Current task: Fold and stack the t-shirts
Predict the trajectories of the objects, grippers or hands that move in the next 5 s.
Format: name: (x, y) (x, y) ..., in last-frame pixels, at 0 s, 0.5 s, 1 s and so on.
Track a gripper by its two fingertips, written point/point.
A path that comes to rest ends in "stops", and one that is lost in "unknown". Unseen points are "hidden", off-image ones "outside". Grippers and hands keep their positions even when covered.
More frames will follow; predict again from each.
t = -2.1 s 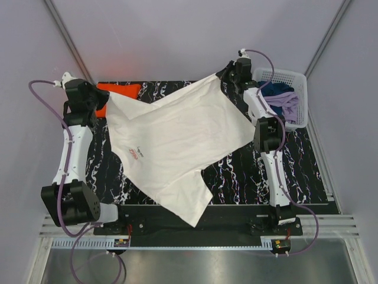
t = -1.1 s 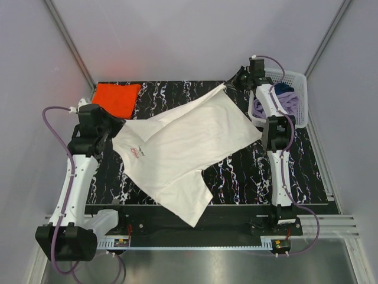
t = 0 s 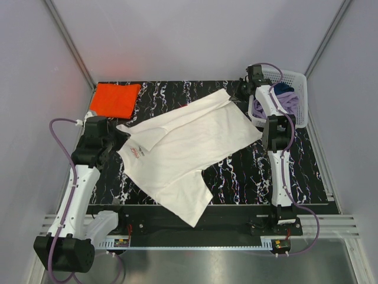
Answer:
robot's left gripper: (128, 135)/(128, 135) (129, 138)/(129, 138) (129, 138)/(129, 138) (127, 142)/(129, 139) (111, 142)/(117, 135) (110, 132)/(114, 127) (114, 135)/(118, 130) (112, 138)/(114, 136) (109, 144)/(109, 143) (106, 138)/(108, 135) (127, 138)/(132, 134)
robot's right gripper: (231, 100)/(231, 100) (231, 100)/(231, 100) (230, 101)/(230, 101) (230, 102)/(233, 103) (222, 94)/(231, 97) (204, 96)/(210, 97) (206, 94)/(212, 96) (210, 94)/(213, 97) (219, 92)/(221, 95) (221, 93)/(223, 95) (199, 92)/(204, 96)

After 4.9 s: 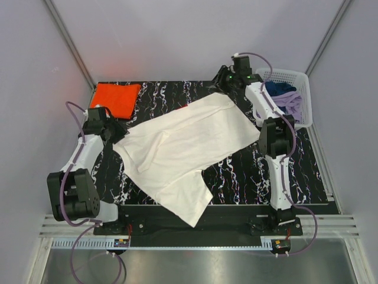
robot's left gripper: (124, 136)/(128, 132) (138, 158)/(149, 153) (139, 162)/(144, 160) (132, 155)/(133, 155) (129, 150)/(130, 150) (130, 150)/(131, 150) (130, 150)/(131, 150) (129, 149)/(132, 148) (112, 140)/(119, 136) (113, 146)/(115, 144) (111, 146)/(114, 144)
robot's right gripper: (207, 87)/(212, 91) (182, 139)/(188, 142) (167, 150)/(171, 152) (157, 154)/(159, 156) (153, 151)/(156, 154) (152, 155)/(155, 157) (151, 153)/(153, 154) (153, 154)/(153, 154) (158, 153)/(158, 153) (168, 147)/(168, 147) (177, 152)/(177, 152)

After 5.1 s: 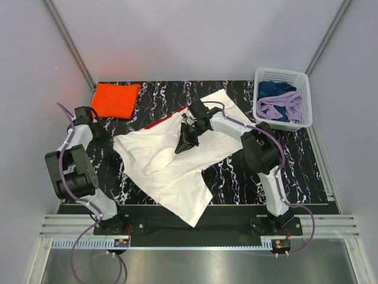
robot's left gripper: (110, 144)/(113, 141) (114, 138)/(119, 132) (117, 139)/(121, 134) (117, 138)/(117, 137) (113, 137)/(115, 136) (105, 138)/(113, 130) (137, 157)/(143, 151) (139, 151)/(144, 146) (137, 152)/(142, 147) stops
robot's right gripper: (176, 153)/(176, 153) (191, 144)/(195, 145) (204, 100)/(207, 102) (219, 107)/(219, 107) (226, 107)/(226, 107) (225, 109)/(229, 111) (182, 127)/(190, 131) (176, 142)/(183, 146) (173, 149)/(178, 152) (169, 148)/(173, 153) (167, 152)/(173, 156)

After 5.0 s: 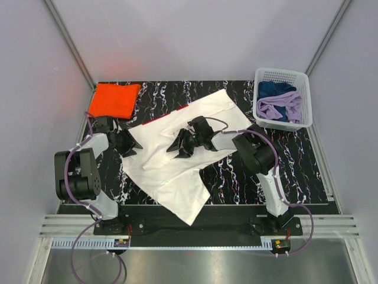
robot's left gripper: (136, 152)/(141, 147) (134, 154)/(140, 149) (134, 155)/(139, 150) (134, 155)/(139, 150) (130, 153)/(137, 148) (138, 171)/(148, 163) (145, 175)/(153, 167) (150, 169)/(157, 162) (154, 154)/(160, 147) (148, 151)/(155, 145) (131, 147)/(136, 139)
robot's right gripper: (168, 151)/(173, 156) (168, 158)/(169, 159) (161, 152)/(165, 156) (162, 159)/(168, 163) (169, 154)/(169, 154) (166, 151)/(166, 152) (170, 152)/(175, 155) (178, 153)/(183, 157) (182, 153)/(187, 156) (183, 148)/(188, 151) (173, 147)/(175, 148)

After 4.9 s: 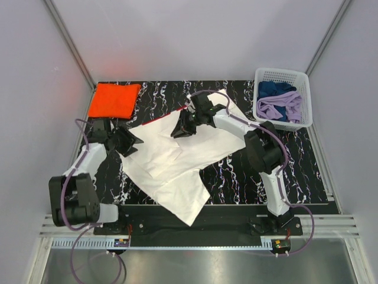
white t-shirt: (181, 149) (181, 149) (181, 149) (180, 149) (172, 150) (172, 150) (172, 150) (172, 149) (172, 146) stops
robot's left gripper: (137, 149)/(142, 142) (127, 146)/(131, 139) (123, 133)/(127, 128) (117, 145)/(120, 140) (102, 145)/(106, 138) (125, 141)/(136, 134) (129, 162)/(139, 156) (128, 160)/(139, 155) (128, 160)/(140, 155) (133, 162)/(145, 159) (169, 178)/(181, 182)
robot's right gripper: (172, 136)/(174, 137) (181, 156)/(182, 157) (181, 109)/(184, 111) (211, 104)/(213, 105) (213, 98)/(215, 100) (213, 101)/(224, 105) (193, 207)/(207, 205) (182, 220)/(192, 220) (177, 218)/(182, 218) (176, 176)/(178, 177) (195, 153)/(205, 158)

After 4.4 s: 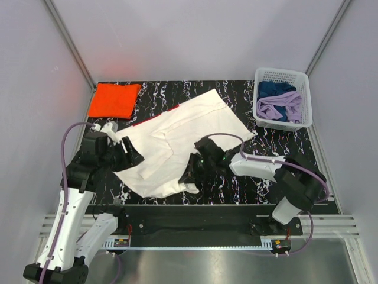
robot's left gripper: (131, 161)/(143, 158) (165, 176)/(177, 179) (177, 173)/(188, 179) (175, 174)/(181, 177) (166, 169)/(172, 172) (170, 171)/(176, 173) (172, 174)/(172, 174) (167, 176)/(167, 176) (165, 176)/(165, 176) (157, 182)/(157, 182) (154, 184)/(154, 184)
robot's right gripper: (179, 182)/(180, 183) (188, 156)/(198, 162) (222, 155)/(232, 161) (225, 153)/(234, 159) (225, 154)/(234, 161) (225, 156)/(234, 163) (237, 147)/(243, 152) (253, 132)/(259, 137) (253, 131)/(258, 135) (252, 131)/(260, 136) (264, 130)/(274, 136)

